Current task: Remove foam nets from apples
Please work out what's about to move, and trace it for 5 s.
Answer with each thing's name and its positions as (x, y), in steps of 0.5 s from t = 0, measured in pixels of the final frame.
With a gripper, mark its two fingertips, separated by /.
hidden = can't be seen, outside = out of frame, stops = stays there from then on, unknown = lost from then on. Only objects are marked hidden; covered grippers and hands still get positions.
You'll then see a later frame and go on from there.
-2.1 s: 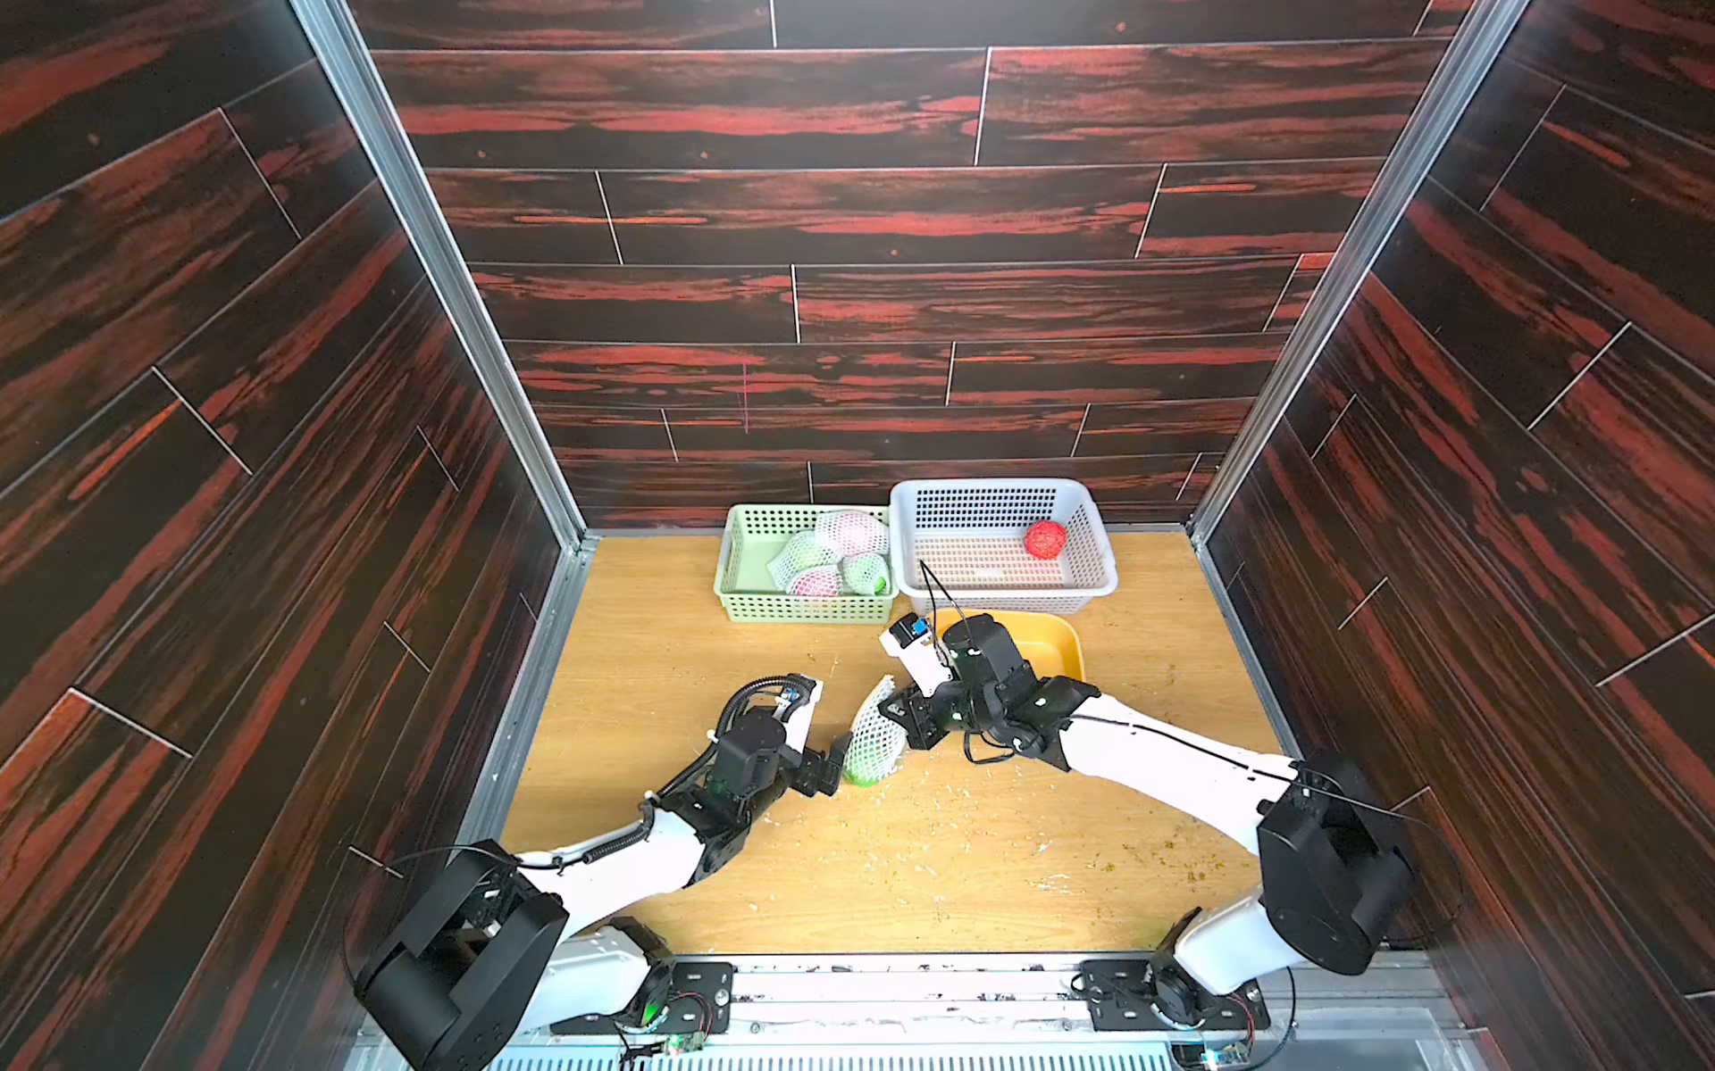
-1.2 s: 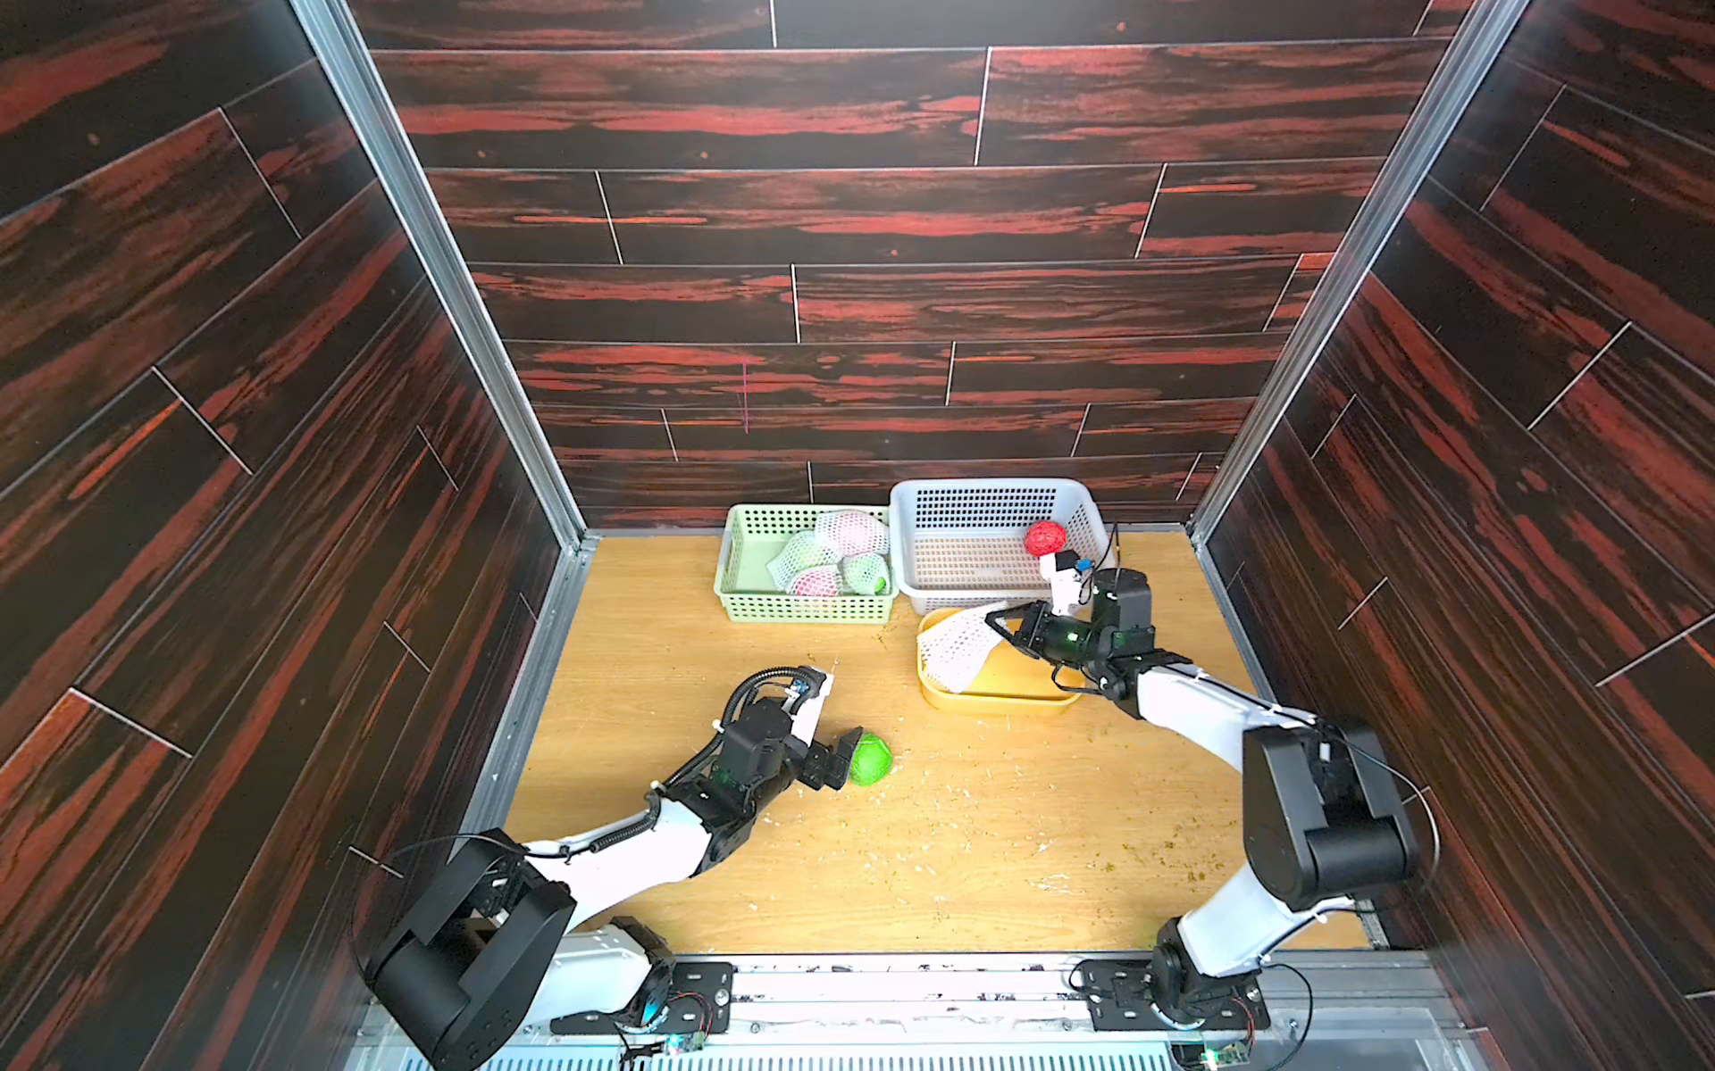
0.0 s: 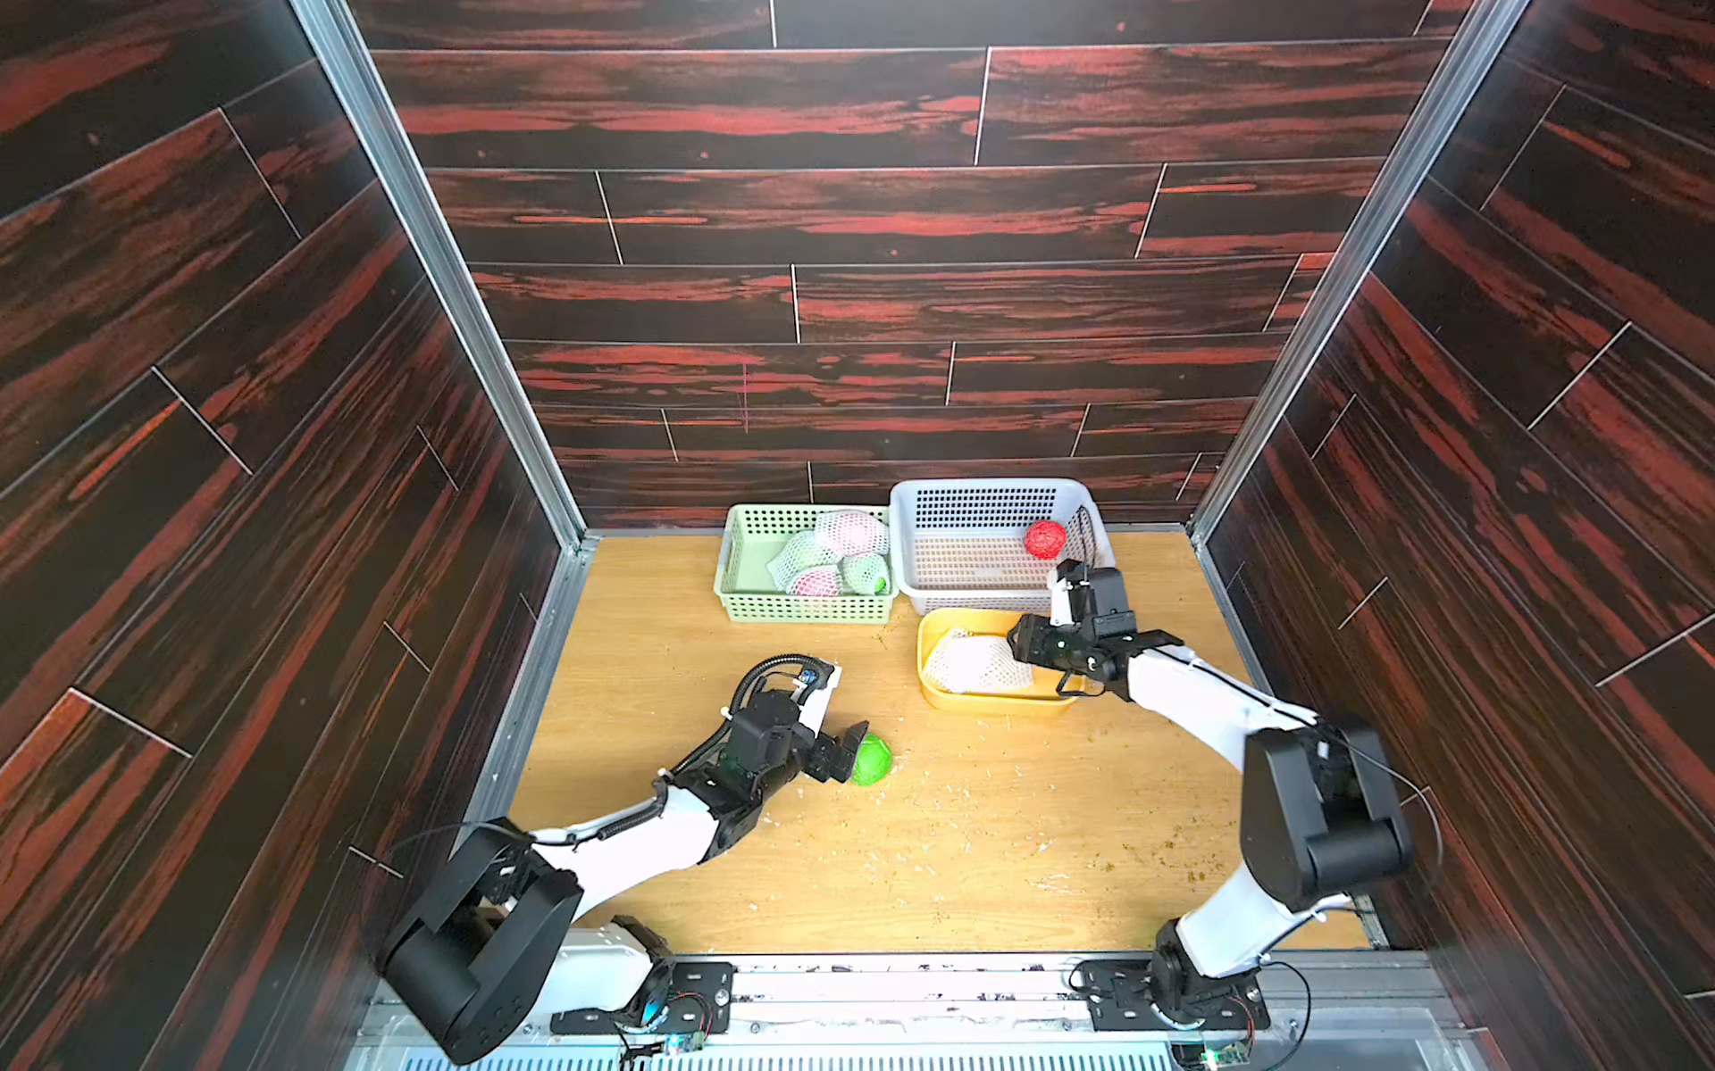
green apple: (868, 760) (867, 759) (864, 759) (863, 756) (897, 646) (999, 505) (1041, 535) (1052, 564) stops
robot's left gripper: (811, 697)/(865, 726) (768, 684)/(832, 700) (732, 732)/(797, 727) (735, 742)/(800, 737) (741, 692)/(807, 691) (867, 552)/(928, 566) (852, 563)/(909, 574) (837, 571)/(894, 580) (810, 566)/(867, 576) (777, 506)/(838, 513) (779, 519)/(836, 522)
robot's right gripper: (1009, 637)/(1043, 644) (905, 685)/(945, 658) (854, 759)/(885, 716) (843, 771)/(873, 733) (855, 715)/(876, 696) (998, 470)/(1028, 471) (1027, 531)/(1059, 530) (1038, 562)/(1073, 559) (1037, 569)/(1086, 563) (1033, 516)/(1087, 512) (992, 601)/(1039, 596)

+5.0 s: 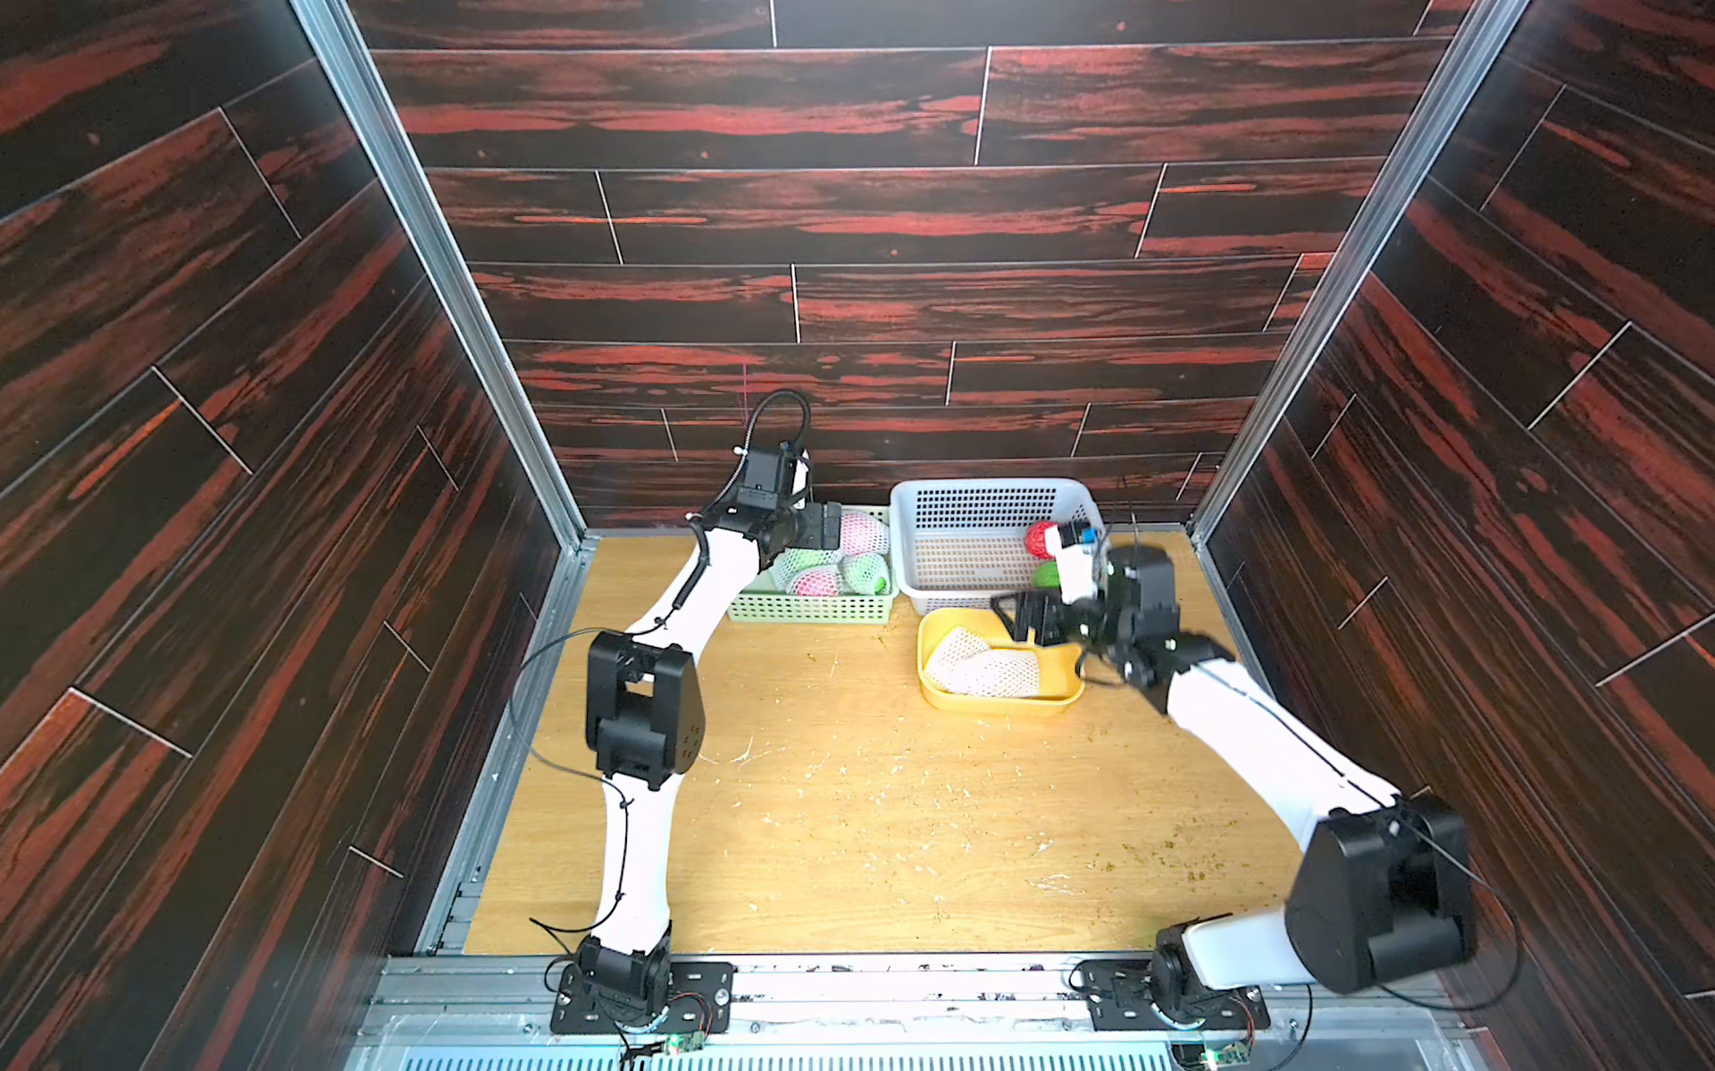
red apple: (817, 584) (817, 584) (817, 586) (817, 590) (817, 592) (816, 591) (820, 615) (834, 680) (849, 745) (872, 759) (864, 752)
white foam net: (815, 581) (815, 581) (815, 585) (815, 590) (815, 592) (815, 591) (820, 615) (834, 680) (849, 745) (872, 759) (863, 752)
robot's left gripper: (779, 519)/(836, 522) (779, 552)/(835, 555) (790, 573)/(845, 579) (793, 587)/(842, 595) (799, 580)/(837, 586) (799, 582)/(836, 587) (796, 554)/(834, 561) (804, 566)/(847, 580) (817, 712)/(855, 740) (840, 713)/(887, 750) (831, 677)/(892, 702)
robot's right gripper: (992, 601)/(1039, 596) (947, 700)/(984, 675) (932, 696)/(969, 667) (931, 693)/(969, 667) (932, 688)/(972, 664) (933, 689)/(974, 666) (933, 689)/(974, 666) (941, 687)/(984, 664) (950, 681)/(996, 659) stops

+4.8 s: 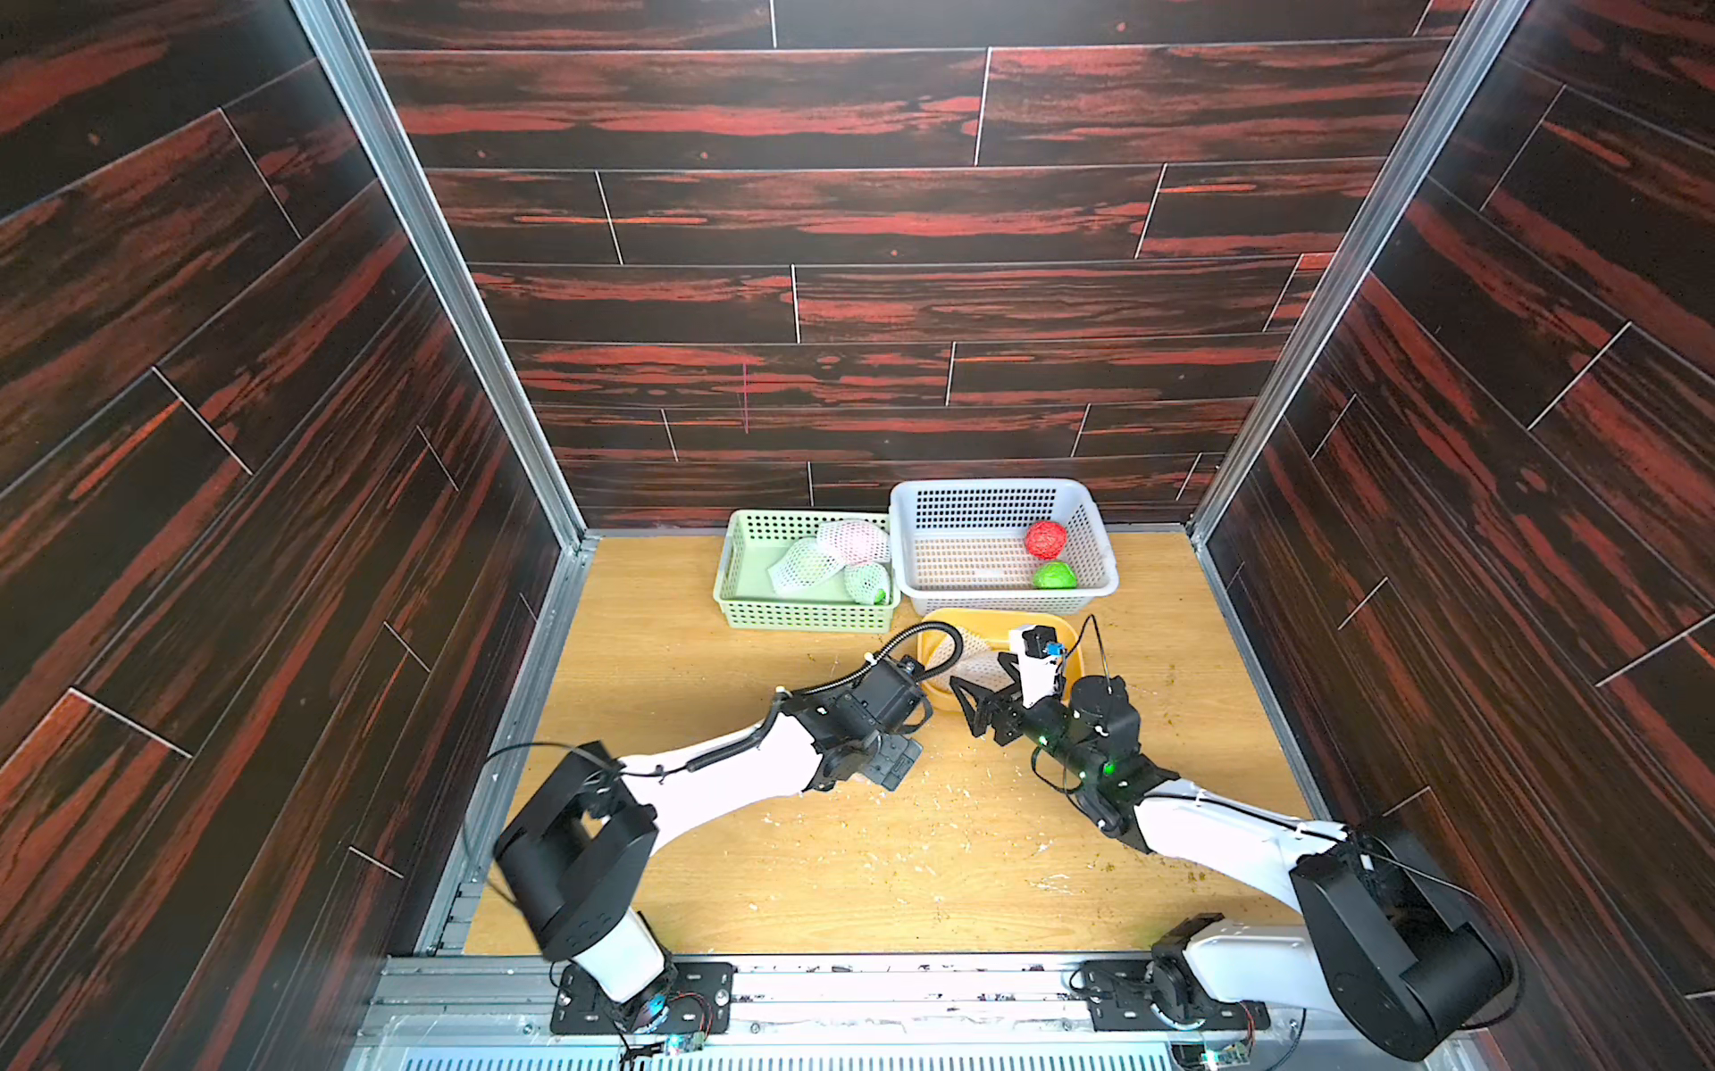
white foam net: (874, 758) (847, 744) (854, 747) (860, 750) (867, 756) (870, 769) (868, 772) (867, 774) (866, 770) (870, 748) (894, 674)
robot's left gripper: (848, 712)/(899, 751) (766, 681)/(822, 666) (802, 714)/(841, 702) (832, 718)/(857, 715) (869, 728)/(878, 729) (887, 752)/(895, 756) (870, 749)/(881, 757) (849, 720)/(890, 749) (823, 723)/(882, 748) (845, 741)/(884, 759) (862, 742)/(868, 745)

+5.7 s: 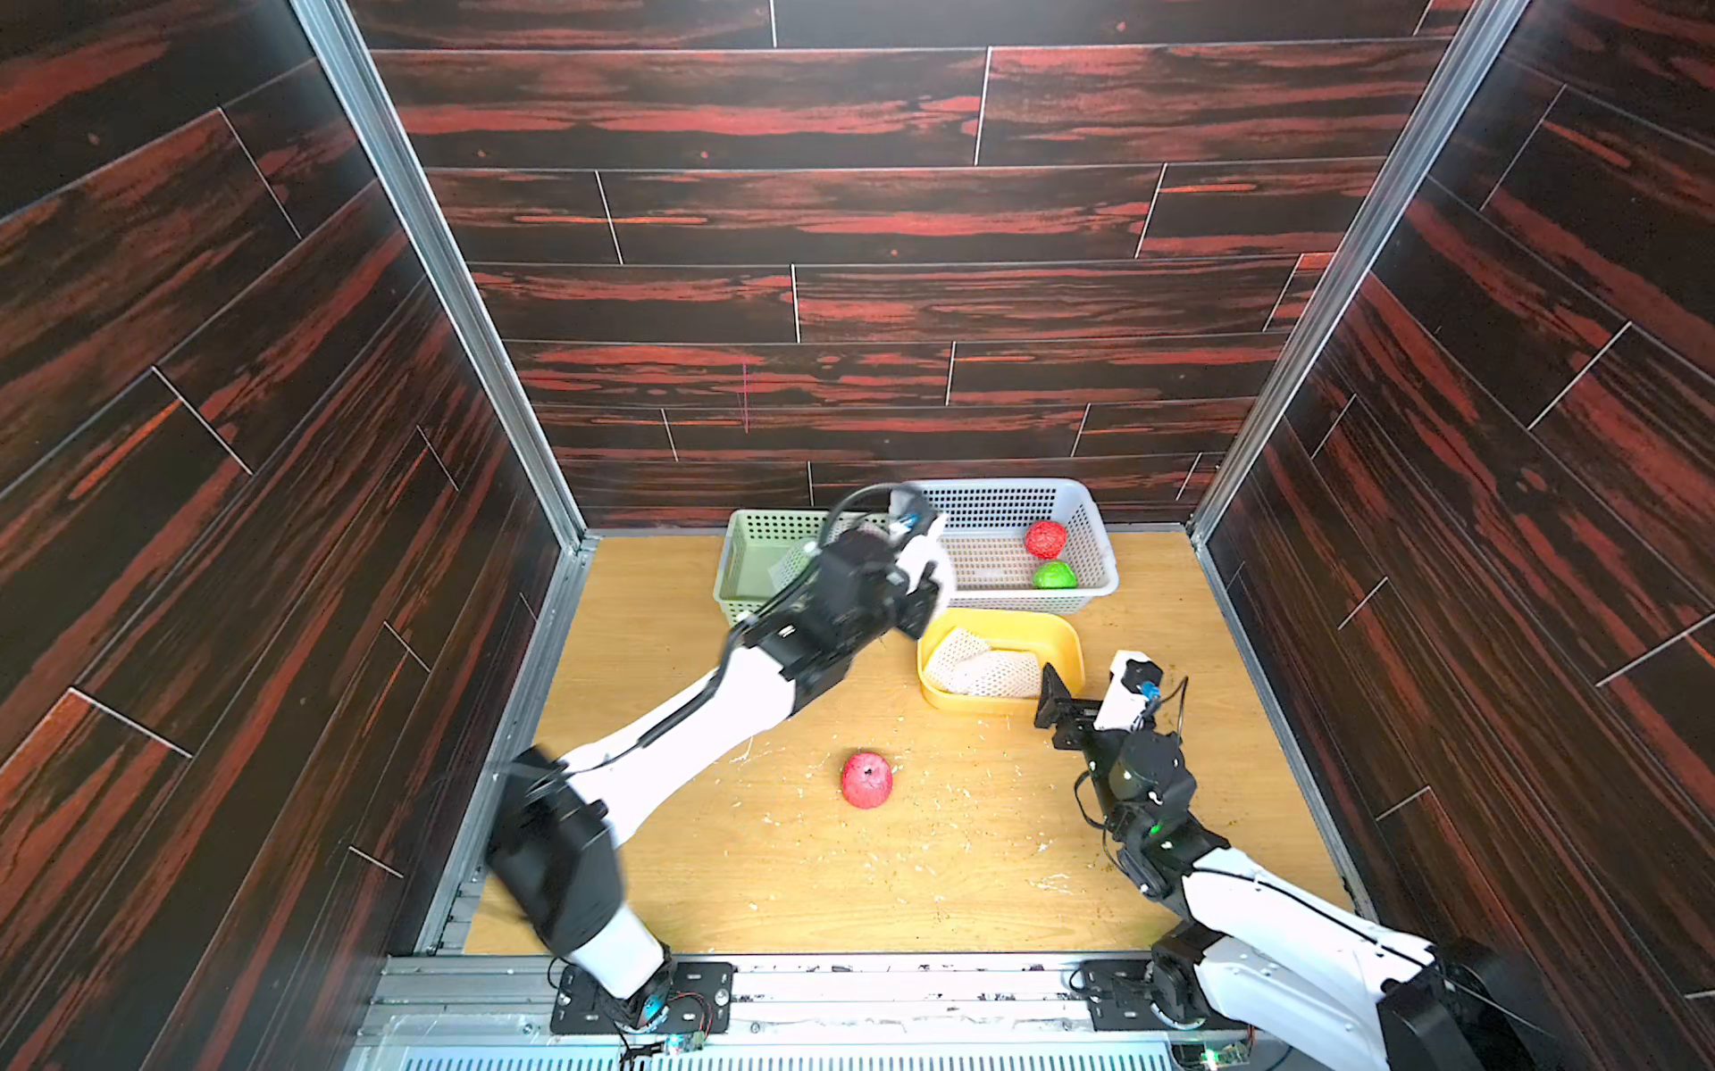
red apple: (866, 779) (866, 779) (866, 779) (866, 779) (866, 779) (866, 779) (866, 779) (865, 780) (863, 782) (859, 773) (878, 704)
white foam net: (927, 570) hidden (1053, 653) (1056, 672) (1054, 663) stops
robot's left gripper: (932, 567)/(936, 569) (1022, 589)/(1024, 592) (1044, 615)/(1046, 618) (1032, 627)/(1055, 674) (1029, 575)/(1068, 637) (951, 595)/(999, 639) (778, 628)/(844, 642) (739, 688)/(805, 691) (737, 724)/(802, 724) (739, 726)/(804, 727) (793, 699)/(849, 723)
robot's right gripper: (1046, 667)/(1110, 672) (1107, 676)/(1170, 697) (1103, 676)/(1166, 696) (1095, 675)/(1158, 691) (1085, 672)/(1150, 687) (1035, 655)/(1102, 653) (920, 635)/(972, 608) (848, 747)/(889, 706) (842, 779)/(879, 736) (851, 794)/(873, 764) (871, 726)/(889, 707)

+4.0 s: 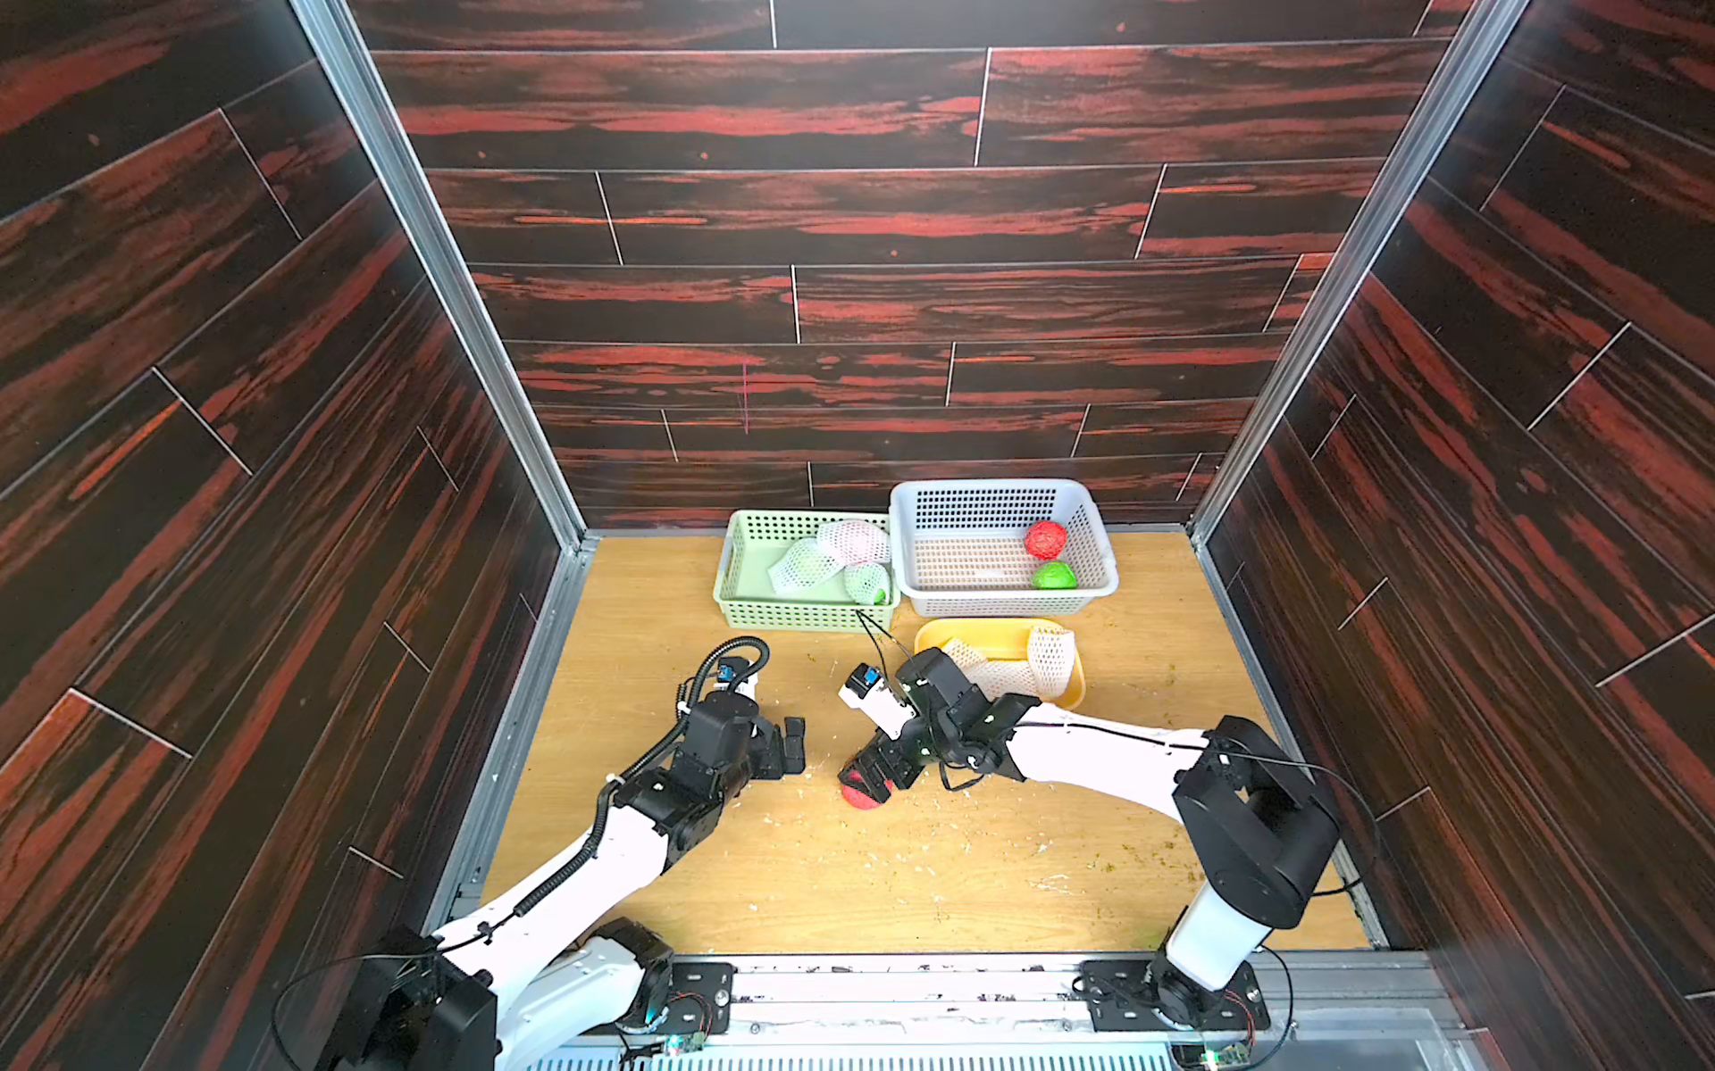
red apple: (863, 782) (859, 773) (878, 704) (941, 562) (1024, 510) (1013, 518) (1012, 536) stops
robot's left gripper: (737, 724)/(802, 724) (739, 726)/(804, 727) (793, 699)/(849, 723) (849, 583)/(904, 617) (876, 546)/(930, 572) (860, 549)/(914, 572) (811, 524)/(868, 537) (784, 521)/(842, 527) (780, 537)/(839, 541) (759, 531)/(818, 534) (782, 548)/(834, 556)
robot's right gripper: (842, 779)/(879, 736) (851, 794)/(873, 764) (871, 726)/(889, 707) (933, 540)/(959, 530) (1017, 495)/(1045, 495) (1000, 512)/(1027, 509) (998, 532)/(1032, 527) (989, 525)/(1039, 517) (994, 477)/(1049, 465) (953, 594)/(1008, 562) (921, 714)/(962, 670)

